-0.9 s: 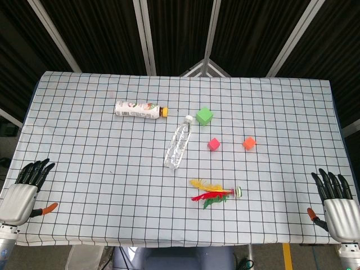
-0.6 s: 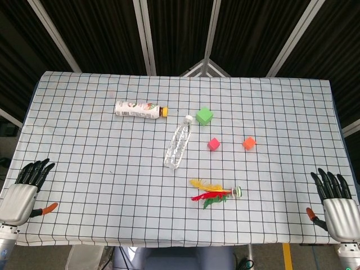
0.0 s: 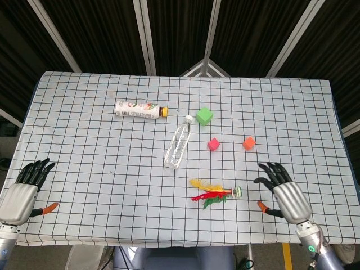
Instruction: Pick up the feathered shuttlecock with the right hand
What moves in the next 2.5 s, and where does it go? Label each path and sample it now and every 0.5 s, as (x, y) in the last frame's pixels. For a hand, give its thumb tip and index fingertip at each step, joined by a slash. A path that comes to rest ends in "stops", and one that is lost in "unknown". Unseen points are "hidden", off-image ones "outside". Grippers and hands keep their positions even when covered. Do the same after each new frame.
colorful feathered shuttlecock: (217, 194) (217, 194) (217, 194) (217, 194) (215, 193) (226, 182)
right robot hand: (258, 202)/(254, 182) (209, 208)/(206, 194) (197, 207)/(195, 195) (197, 201)/(195, 196) (198, 197)/(197, 195) (221, 177)/(222, 174)

